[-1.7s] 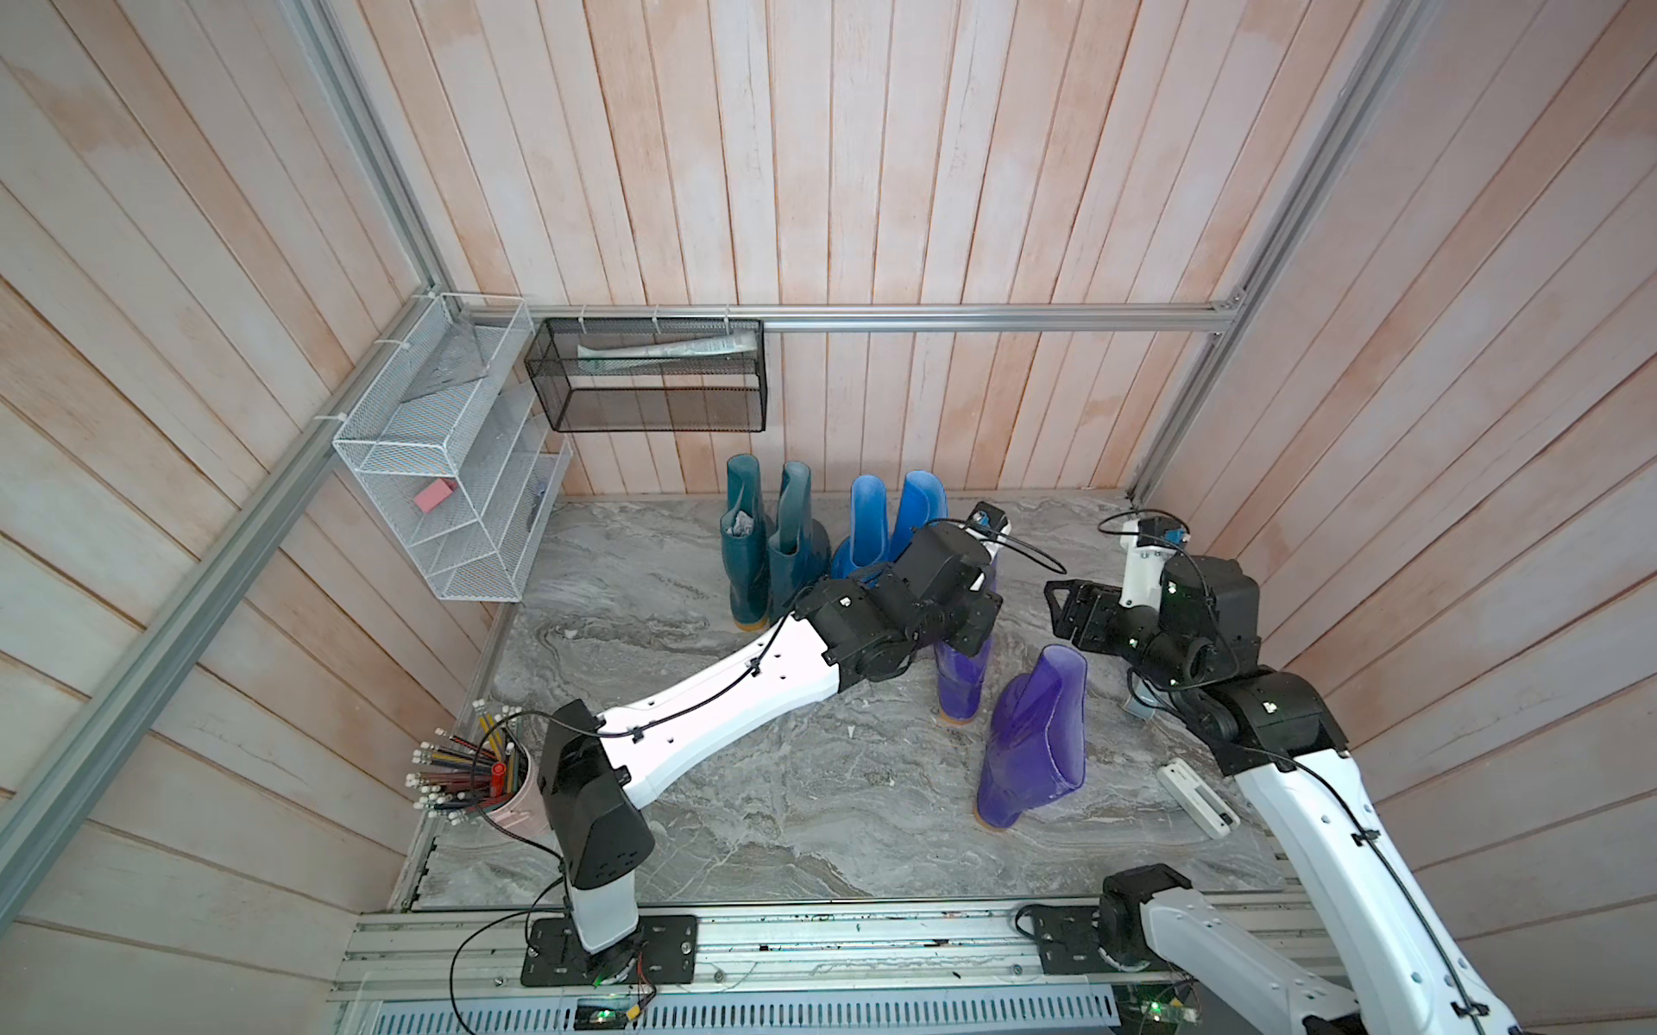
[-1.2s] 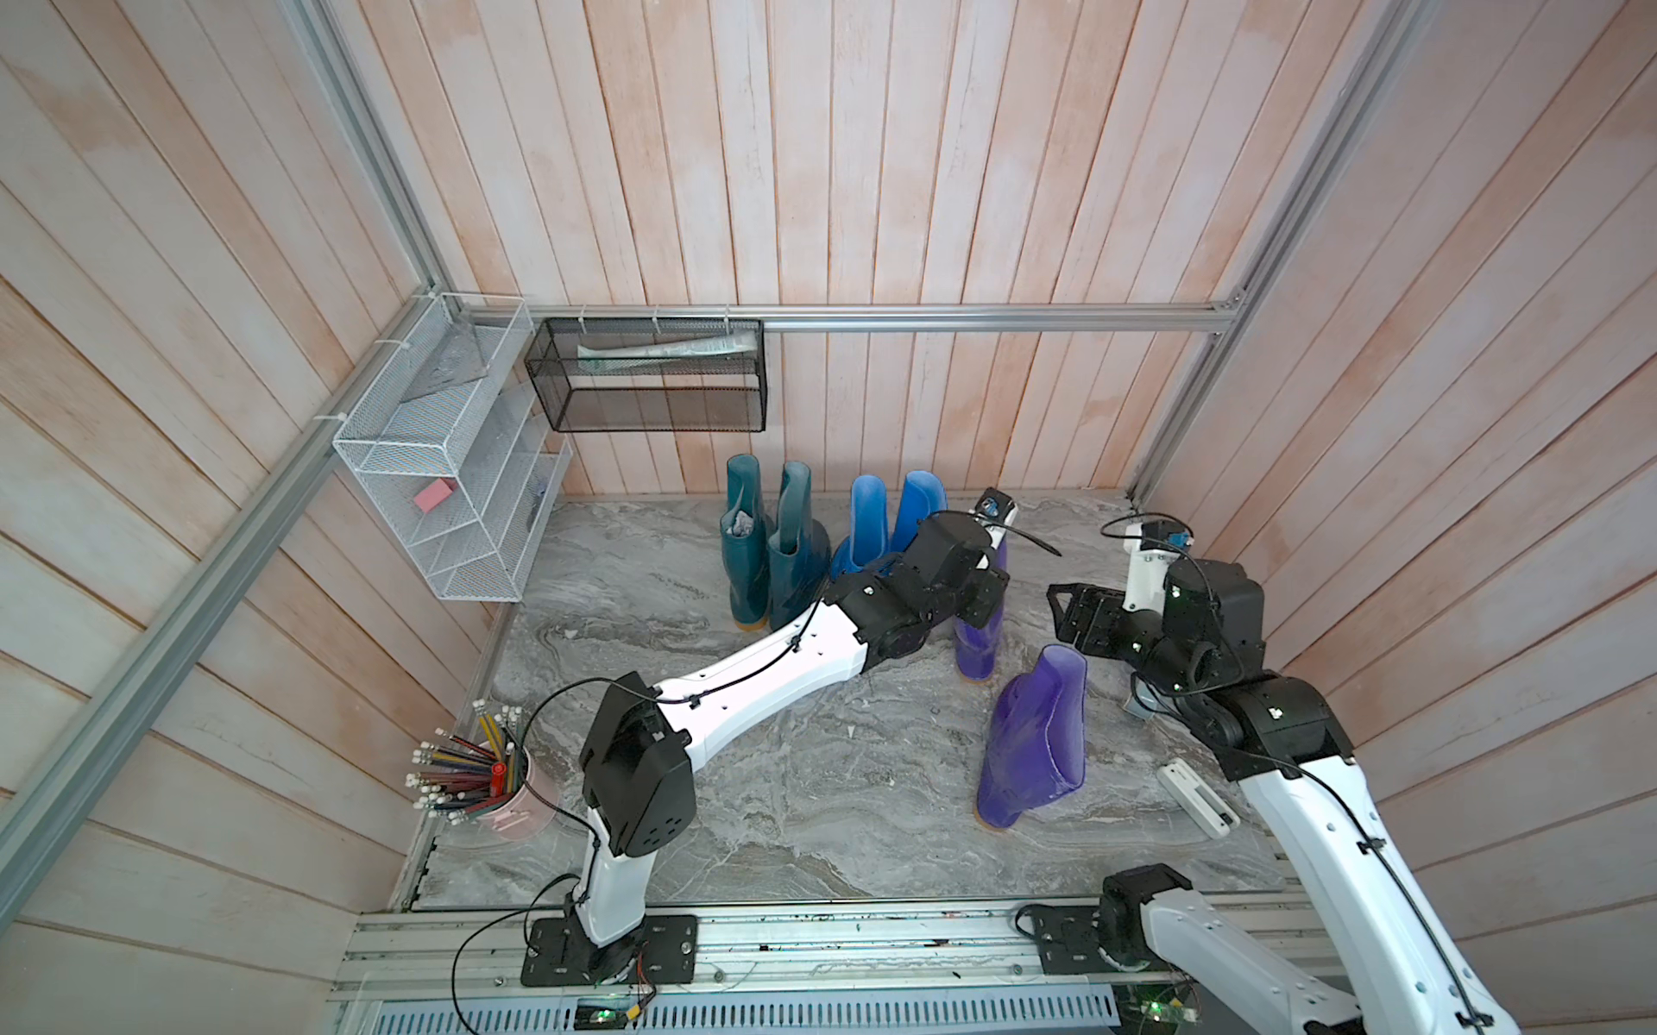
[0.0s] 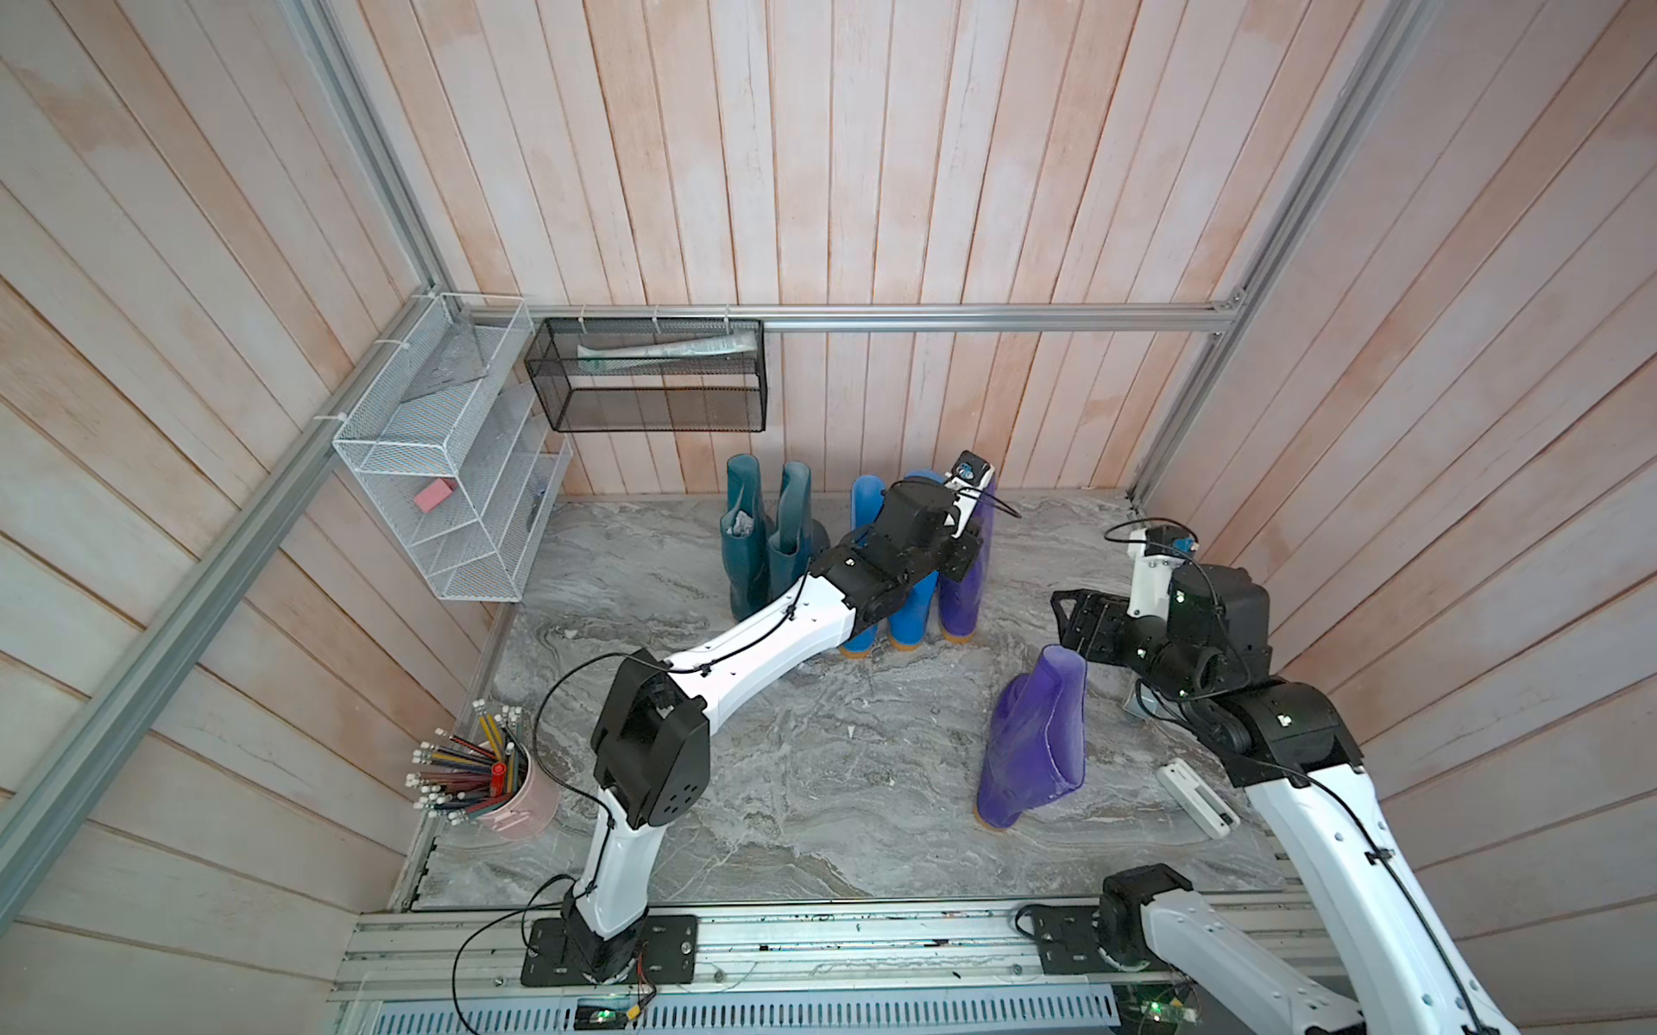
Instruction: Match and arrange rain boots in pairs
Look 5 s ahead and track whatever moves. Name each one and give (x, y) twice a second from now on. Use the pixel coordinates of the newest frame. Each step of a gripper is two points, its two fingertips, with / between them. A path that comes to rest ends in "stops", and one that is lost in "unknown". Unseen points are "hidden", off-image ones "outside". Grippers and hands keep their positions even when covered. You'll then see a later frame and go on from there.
purple rain boot: (1033, 737) (1033, 737) (1033, 737) (1033, 737) (1033, 737) (1030, 737) (1028, 737) (1030, 735) (1049, 696) (1050, 639) (1051, 582)
left gripper: (979, 536)/(966, 528) (983, 527)/(959, 515) (985, 519)/(950, 503) (972, 521)/(930, 506) (929, 562)/(883, 549) (891, 593)/(843, 580) (852, 624)/(803, 611) (854, 629)/(805, 616) (836, 631)/(784, 618) (825, 634)/(773, 621) (813, 637)/(761, 624)
right gripper: (1056, 626)/(1054, 593) (1055, 630)/(1051, 597) (1054, 637)/(1048, 603) (1051, 654)/(1039, 620) (1039, 674)/(1024, 642) (1041, 681)/(1028, 655) (1043, 688)/(1033, 668) (1049, 675)/(1046, 665) (1069, 637)/(1067, 626) (1068, 574)/(1067, 564) (1067, 512)/(1067, 502)

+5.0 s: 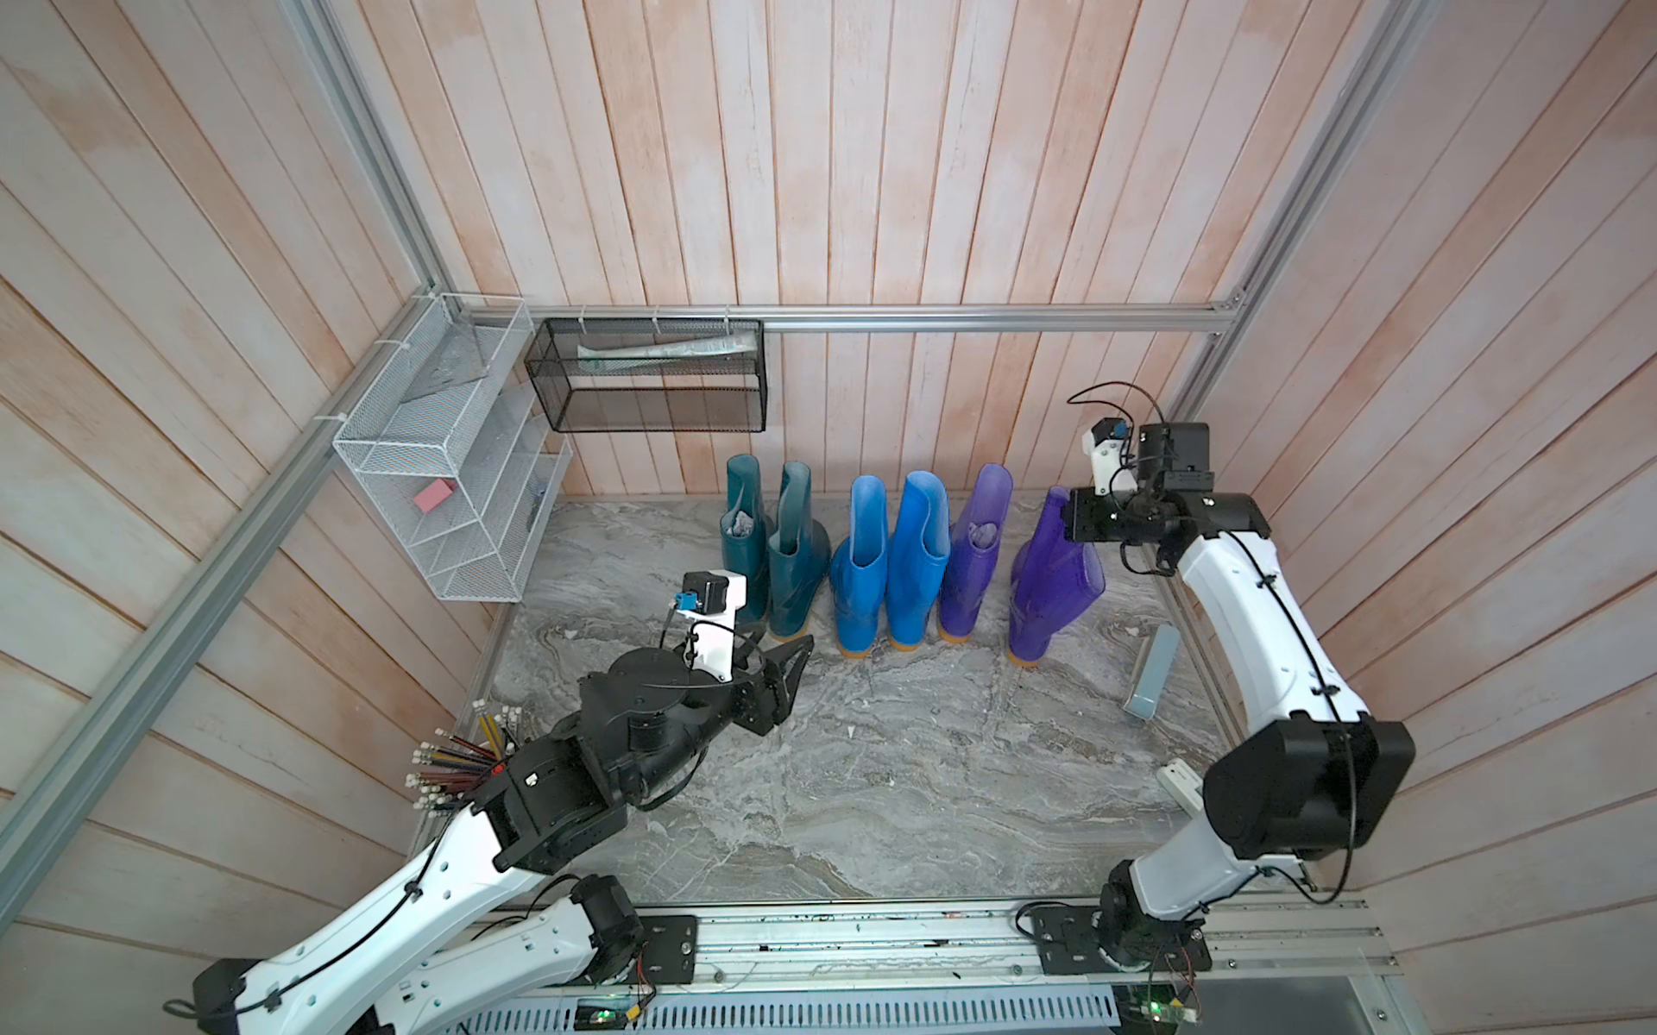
purple rain boot: (1051, 582) (1030, 560) stops
left gripper: (813, 637)/(761, 624) (802, 642)/(750, 627) (798, 644)/(748, 629) (808, 640)/(757, 629) (817, 604)/(773, 597) (765, 527)/(731, 522) (694, 537)/(655, 544) (681, 596)/(633, 600) (665, 624)/(612, 630) stops
right gripper: (1067, 512)/(1067, 502) (1046, 489)/(1046, 479) (1036, 489)/(1036, 479) (1036, 485)/(1033, 466) (1056, 482)/(1052, 457) (1084, 521)/(1085, 489) (1118, 585)/(1125, 549) (1103, 630)/(1119, 592) (1089, 655)/(1109, 613) (1076, 655)/(1099, 617) (1068, 642)/(1103, 619)

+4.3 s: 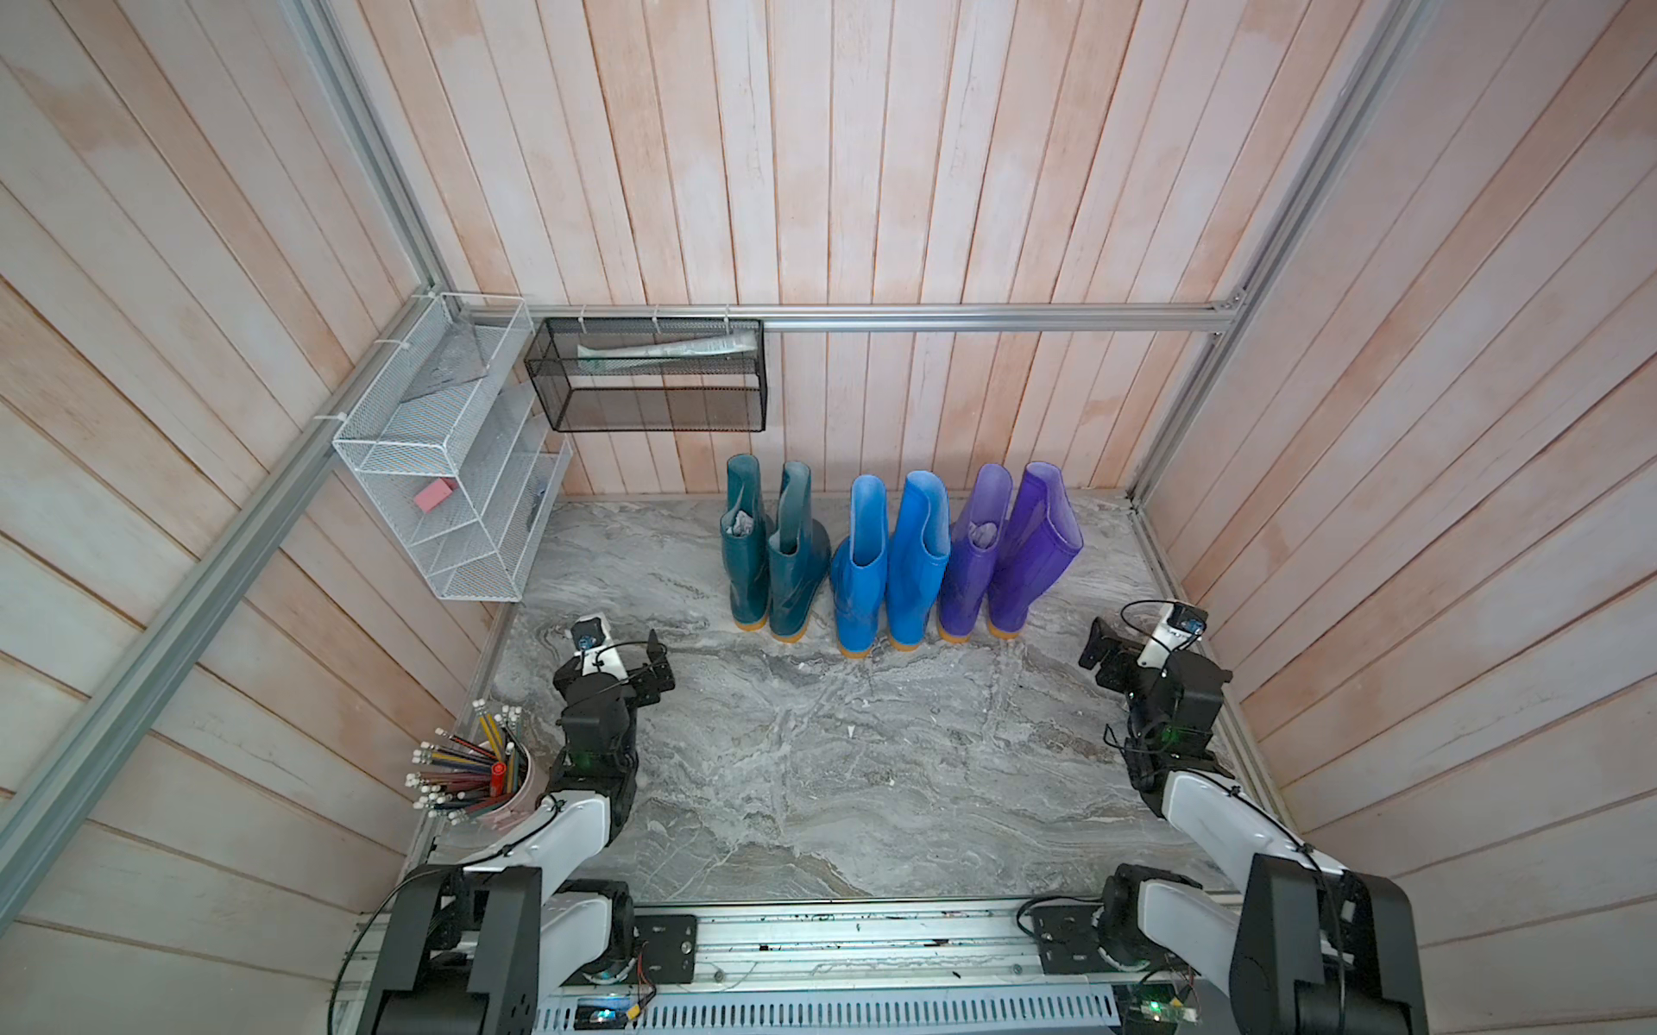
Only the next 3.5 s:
right gripper: (1080, 660)/(1098, 616) (1071, 647)/(1101, 618) (1062, 634)/(1105, 621) (1054, 621)/(1108, 624) stops

